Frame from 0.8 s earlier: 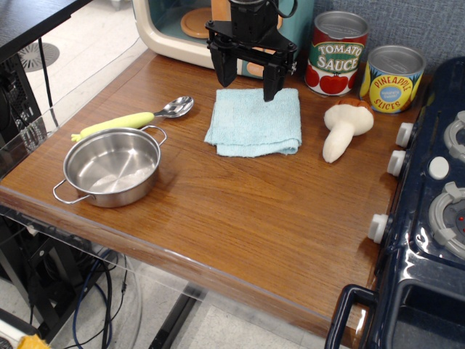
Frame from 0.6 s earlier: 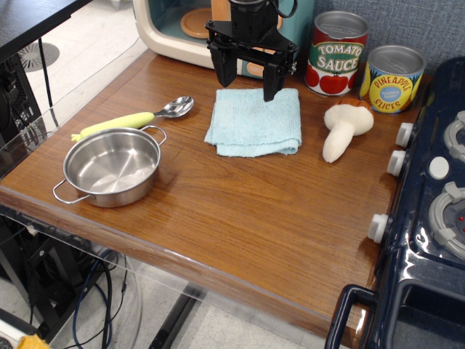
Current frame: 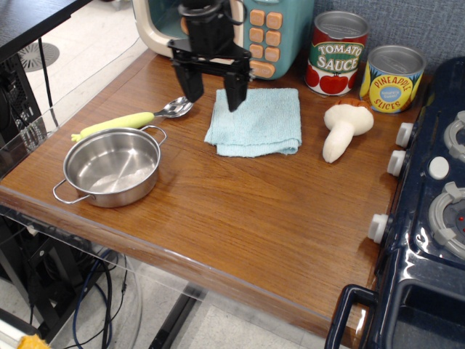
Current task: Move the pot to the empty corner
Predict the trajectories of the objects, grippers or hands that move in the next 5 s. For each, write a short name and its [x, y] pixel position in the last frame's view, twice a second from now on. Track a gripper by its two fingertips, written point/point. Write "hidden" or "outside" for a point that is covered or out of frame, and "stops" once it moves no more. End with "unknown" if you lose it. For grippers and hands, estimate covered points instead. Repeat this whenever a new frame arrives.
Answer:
silver metal pot: [112, 167] [112, 167] [112, 167] [112, 167] [115, 160] [119, 150] [123, 141] [172, 156] [249, 187] [299, 231] [307, 236]
black robot gripper: [194, 101]/[233, 111] [138, 86]/[179, 97] [66, 102]/[109, 112] [45, 139]/[84, 149] [56, 147]/[87, 155] [67, 145]/[87, 151] [78, 144]/[88, 147] [125, 159]/[132, 162] [195, 186]/[205, 190] [240, 221]/[252, 228] [239, 230]/[261, 246]

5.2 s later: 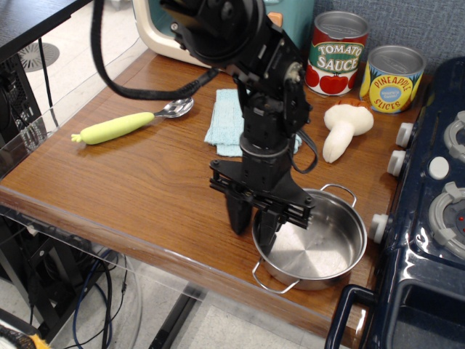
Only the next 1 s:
black robot gripper: [238, 233]/[264, 254] [220, 196]/[268, 214] [211, 157]/[262, 174]

